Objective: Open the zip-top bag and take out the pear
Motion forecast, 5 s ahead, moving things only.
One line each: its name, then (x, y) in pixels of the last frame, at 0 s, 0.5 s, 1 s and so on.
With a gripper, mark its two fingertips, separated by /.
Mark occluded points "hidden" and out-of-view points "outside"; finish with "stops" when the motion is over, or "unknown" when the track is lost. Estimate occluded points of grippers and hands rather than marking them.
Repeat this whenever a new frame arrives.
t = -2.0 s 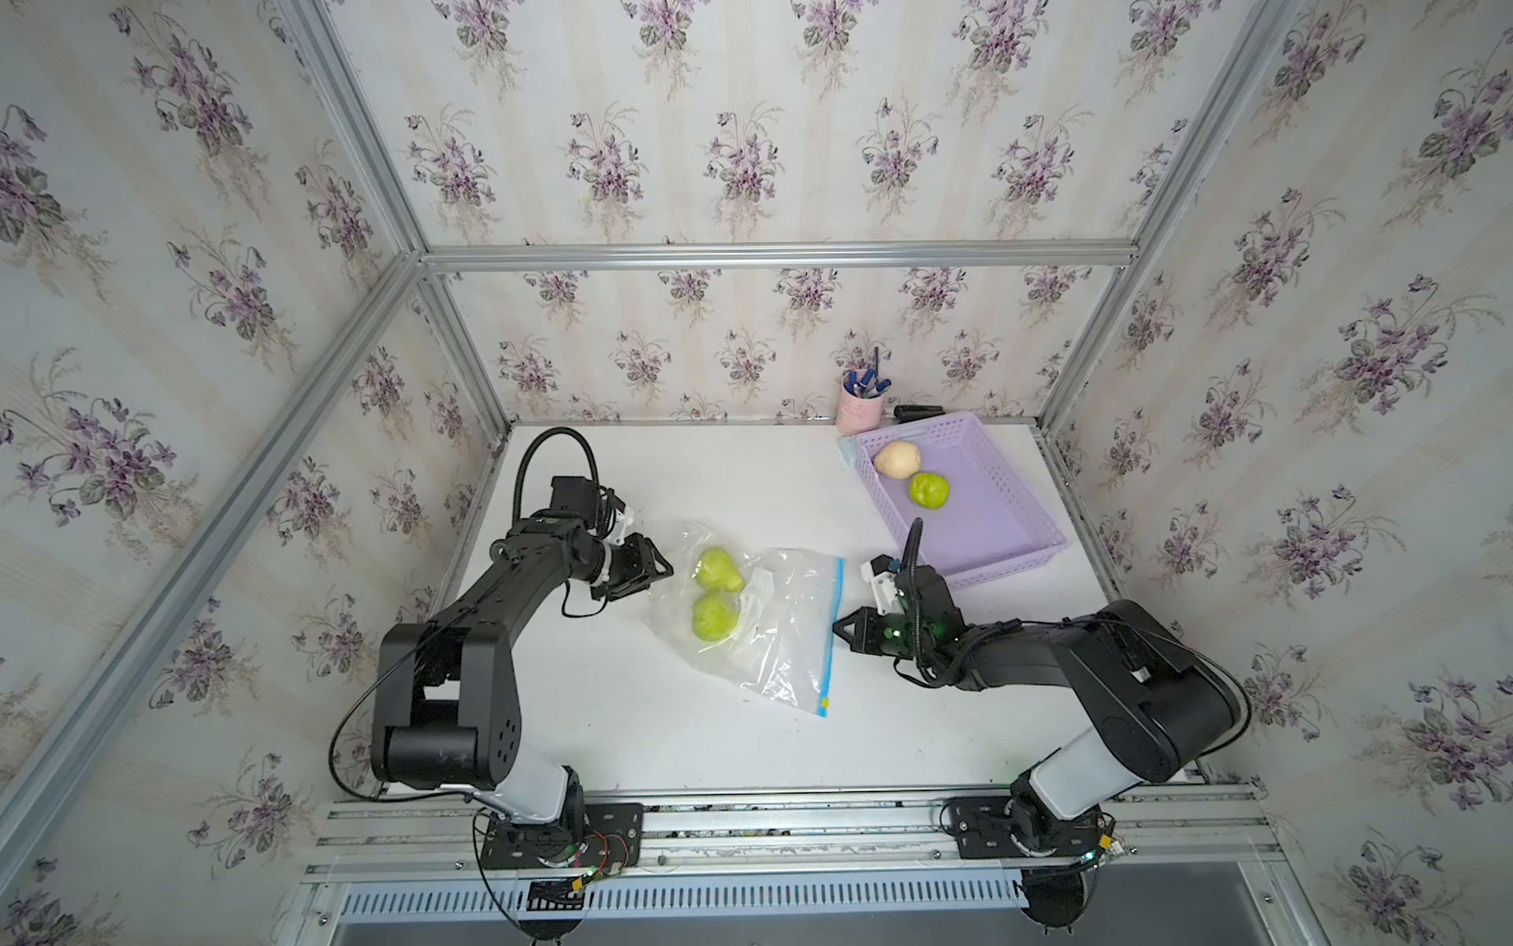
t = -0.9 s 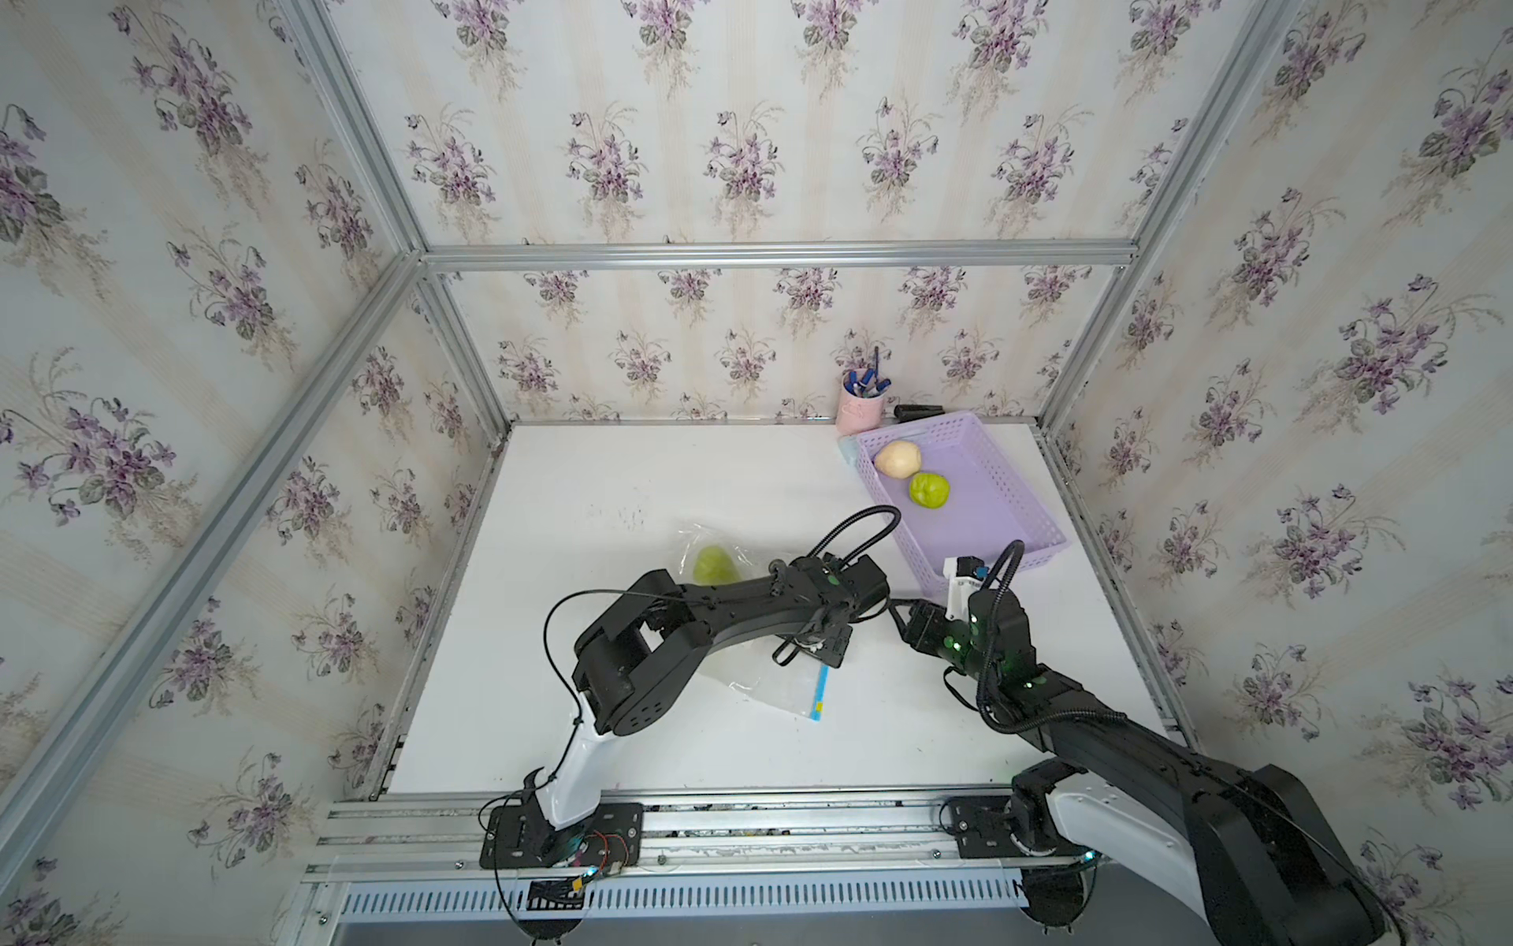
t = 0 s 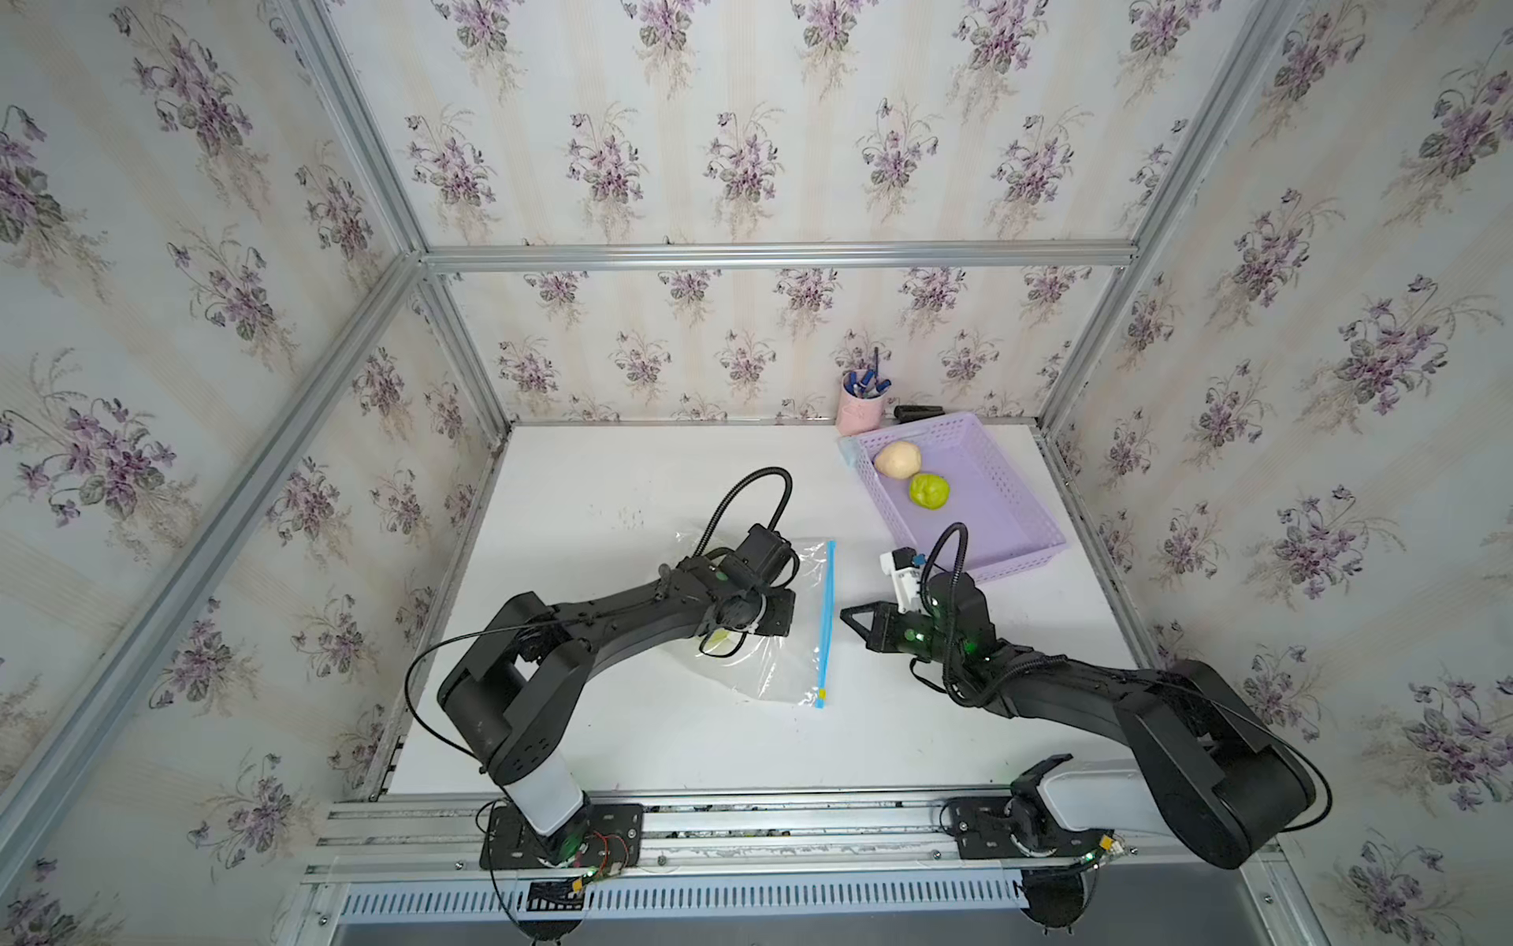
green pear: (721, 629) (729, 629) (731, 626) (740, 638) (753, 656) (773, 644) (793, 630) (817, 612) (864, 574) (946, 495) (953, 503)
robot's left gripper: (778, 618)/(779, 618) (793, 618)/(794, 618) (702, 586)/(729, 579) (724, 634)/(725, 633) (744, 624)/(751, 622) (752, 631)/(754, 630) (739, 626)/(741, 625) (708, 614)/(711, 611) (697, 610)/(702, 607) stops
robot's right gripper: (844, 614)/(844, 614) (820, 615)/(821, 615) (806, 616)/(815, 615) (782, 623)/(793, 618) (790, 667)/(808, 636) (761, 689)/(777, 647) (783, 668)/(789, 655) (818, 625)/(828, 616) (847, 606)/(856, 607) (938, 500)/(951, 506) (879, 568)/(881, 568)

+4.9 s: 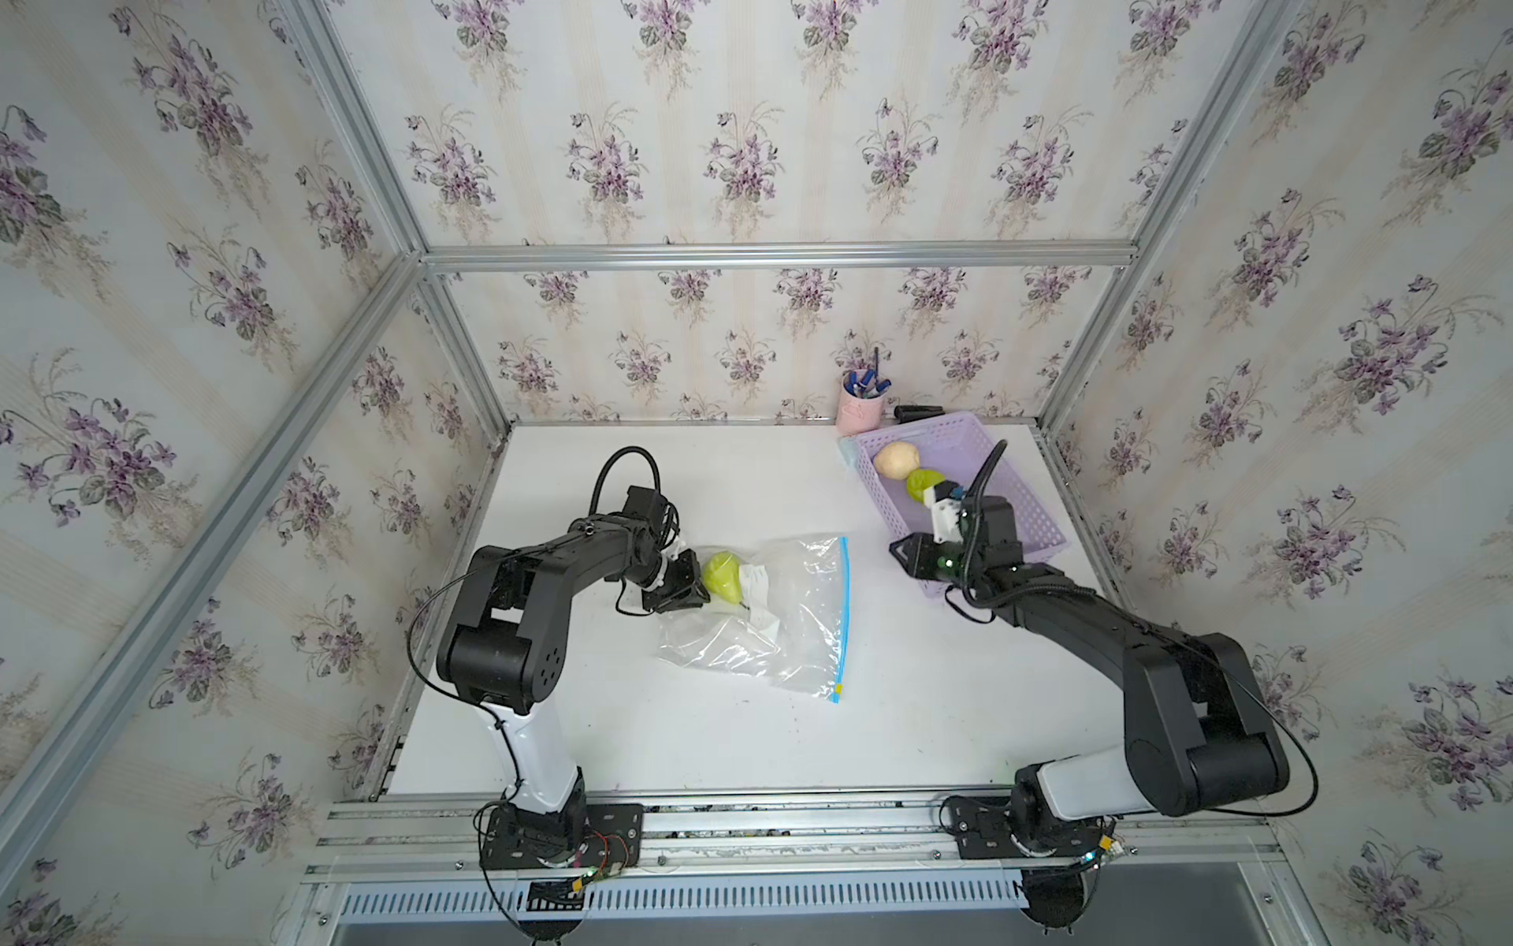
clear zip-top bag with blue zipper: (761, 615) (759, 615) (743, 613) (731, 604) (723, 588) (724, 596) (738, 602) (757, 615) (744, 616) (723, 616) (717, 612)
green pear: (721, 577) (721, 577) (715, 567) (706, 560) (716, 540) (726, 544) (740, 563) (764, 585) (778, 590) (831, 578) (904, 528)
robot's left gripper: (703, 604)/(710, 599) (703, 604)/(710, 600) (720, 606)/(729, 601) (686, 562)/(712, 544) (707, 543)/(725, 528) (693, 526)/(720, 497) (732, 553)/(733, 552) (750, 591)/(751, 590) (732, 593)/(734, 591) (681, 585)/(682, 583) (651, 539)/(681, 516)
robot's right gripper: (891, 547)/(902, 549) (835, 605)/(836, 604) (777, 618)/(789, 607) (769, 600)/(784, 588) (763, 602)/(777, 591) (765, 606)/(780, 595) (766, 604)/(781, 593) (757, 601)/(780, 588) (776, 607)/(789, 598) (800, 629)/(813, 617) (937, 495)/(958, 499)

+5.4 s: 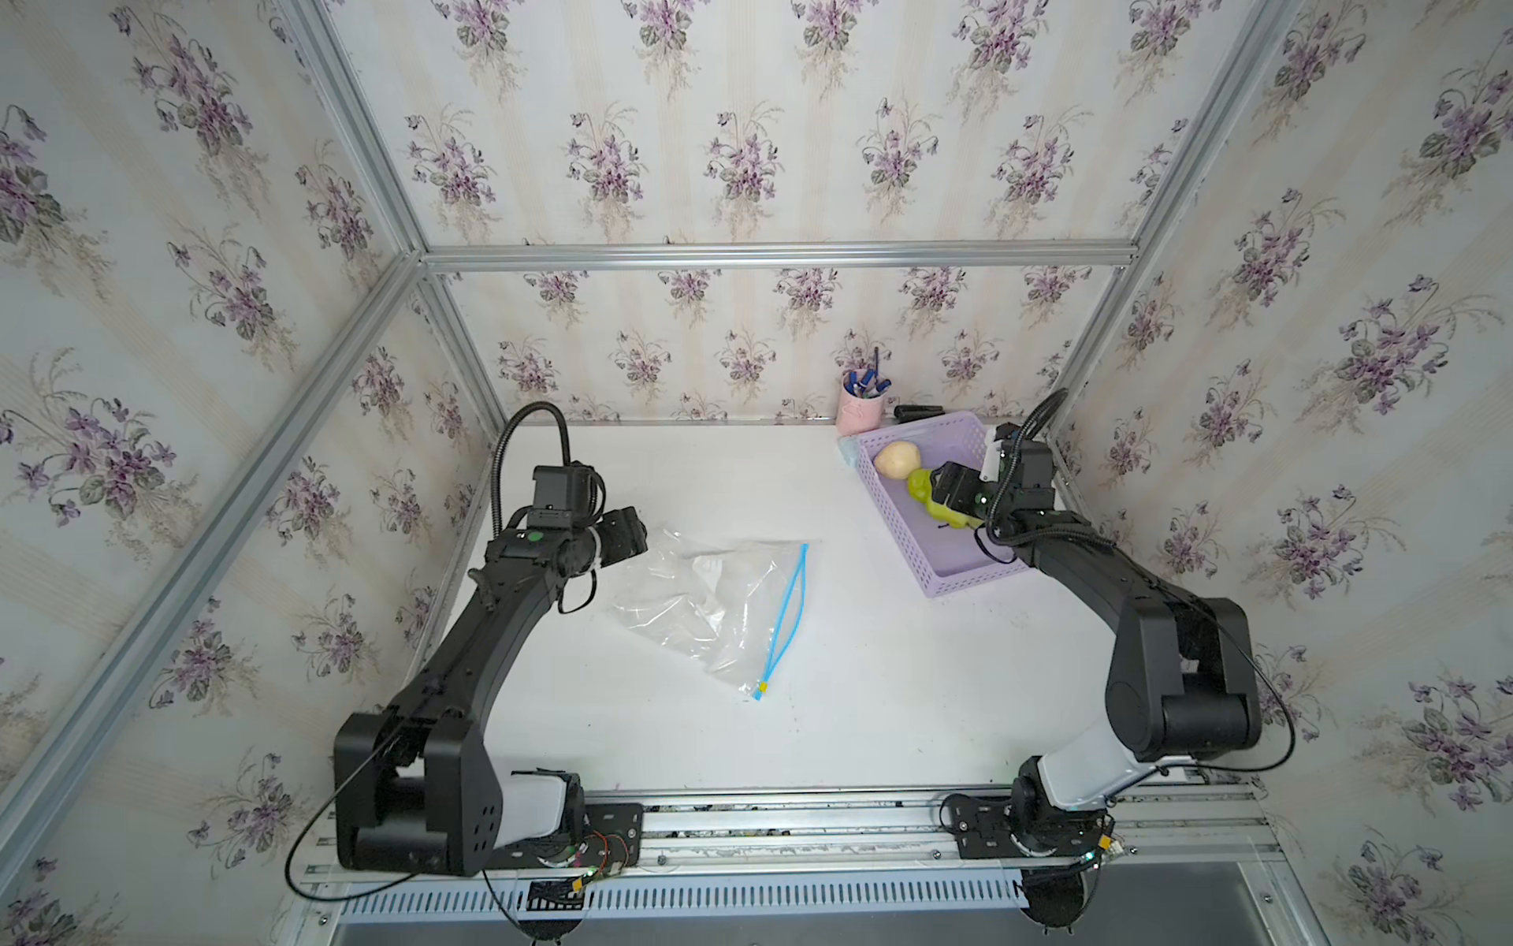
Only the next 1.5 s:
green pear: (969, 508) (994, 517) (995, 527) (998, 532)
green pear: (948, 506) (946, 544) (946, 524) (943, 527)
robot's left gripper: (602, 549)/(645, 529) (546, 547)/(606, 522) (566, 569)/(623, 558) (578, 552)/(634, 546)
robot's right gripper: (932, 475)/(976, 490) (954, 494)/(1007, 500) (959, 552)/(1016, 558) (971, 566)/(1029, 576)

